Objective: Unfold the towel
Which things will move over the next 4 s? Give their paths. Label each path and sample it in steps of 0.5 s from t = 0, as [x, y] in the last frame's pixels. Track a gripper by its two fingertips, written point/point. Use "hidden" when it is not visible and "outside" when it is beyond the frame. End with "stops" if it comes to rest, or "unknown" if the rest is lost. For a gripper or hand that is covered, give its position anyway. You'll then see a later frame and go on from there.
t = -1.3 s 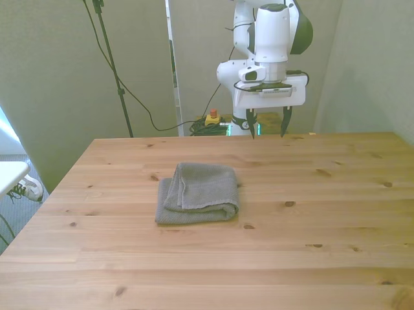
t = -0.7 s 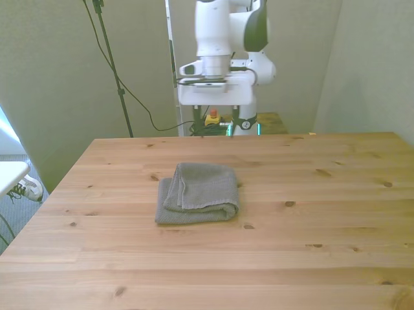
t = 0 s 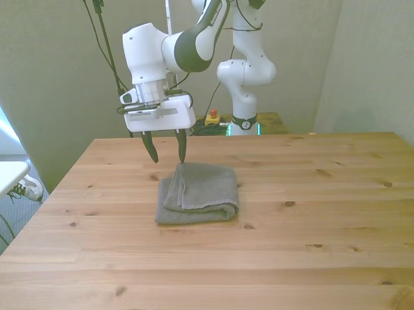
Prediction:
gray towel: [199, 194] [199, 194] [199, 194] [199, 194] [199, 193] [218, 193] [251, 195] stops
gripper: [158, 160]/[182, 160] [166, 168]/[191, 166] [172, 169]/[193, 166] [177, 169]/[189, 166] [183, 163]/[184, 163] [240, 153]/[240, 153] [307, 158]/[307, 158] [309, 161]/[312, 159] [286, 168]/[301, 161]

